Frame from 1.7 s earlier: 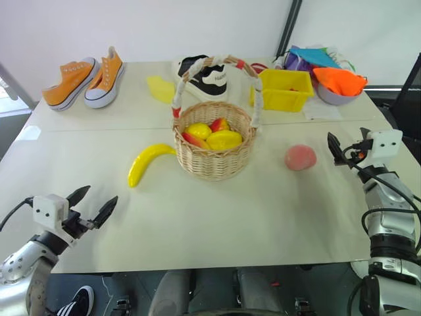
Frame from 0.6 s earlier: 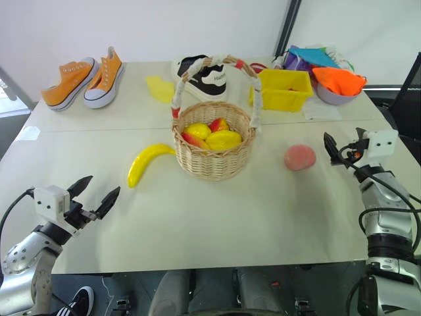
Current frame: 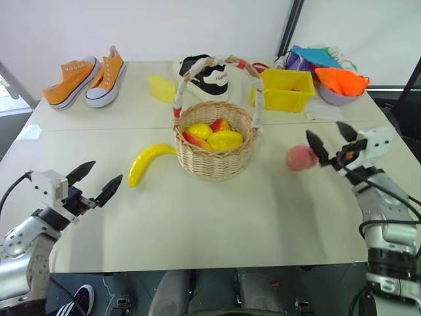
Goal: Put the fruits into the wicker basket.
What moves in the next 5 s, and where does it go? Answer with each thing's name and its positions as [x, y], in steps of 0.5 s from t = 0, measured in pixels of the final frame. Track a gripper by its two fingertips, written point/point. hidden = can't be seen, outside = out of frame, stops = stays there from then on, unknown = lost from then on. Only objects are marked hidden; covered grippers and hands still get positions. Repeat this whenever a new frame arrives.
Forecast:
pink peach: [301, 157] [301, 157] [301, 157] [299, 157] [297, 157] [239, 124] [215, 131] [221, 143] [221, 143] [223, 143] [225, 142]
yellow banana: [147, 160] [147, 160] [147, 160] [147, 160] [147, 160] [147, 160] [147, 160] [147, 160] [148, 157] [150, 154] [152, 151]
left gripper: [95, 161]/[122, 174] [114, 165]/[137, 183] [133, 168]/[151, 192] [140, 169]/[157, 196] [139, 169]/[157, 194] [126, 158]/[147, 180] [117, 157]/[140, 175] [114, 154]/[139, 167] [135, 157]/[157, 165] [127, 160]/[145, 166] [120, 163]/[133, 167]
right gripper: [307, 130]/[337, 122] [300, 140]/[327, 132] [294, 150]/[318, 142] [288, 155]/[308, 147] [287, 154]/[303, 147] [232, 121]/[252, 103] [213, 129]/[233, 103] [235, 163]/[248, 129] [243, 189]/[251, 151] [241, 184]/[250, 146] [239, 178]/[249, 141]

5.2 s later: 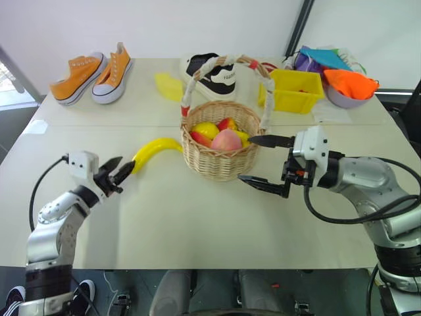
pink peach: [226, 142] [225, 142] [222, 143] [220, 143] [220, 143] [212, 142] [207, 144] [208, 144] [217, 142] [284, 138] [319, 140]
yellow banana: [152, 151] [150, 151] [145, 151] [123, 159] [196, 111] [212, 122] [210, 123] [211, 123] [216, 123] [282, 118] [319, 120]
wicker basket: [222, 132] [221, 132] [218, 132] [215, 132] [215, 132] [212, 131] [209, 130] [210, 130] [217, 129] [286, 123] [321, 125]
left gripper: [122, 157]/[136, 161] [133, 153]/[146, 158] [136, 151]/[148, 157] [115, 160]/[130, 167] [184, 116]/[197, 123] [193, 102]/[219, 112] [194, 107]/[218, 126] [127, 138]/[149, 158] [112, 151]/[133, 171] [149, 146]/[166, 167] [166, 144]/[182, 165]
right gripper: [237, 176]/[247, 140] [236, 174]/[247, 138] [235, 172]/[246, 136] [240, 167]/[253, 131] [242, 158]/[257, 126] [243, 157]/[260, 126] [242, 149]/[261, 120] [235, 122]/[261, 107] [248, 111]/[262, 108] [323, 105]/[335, 104] [355, 113]/[367, 113]

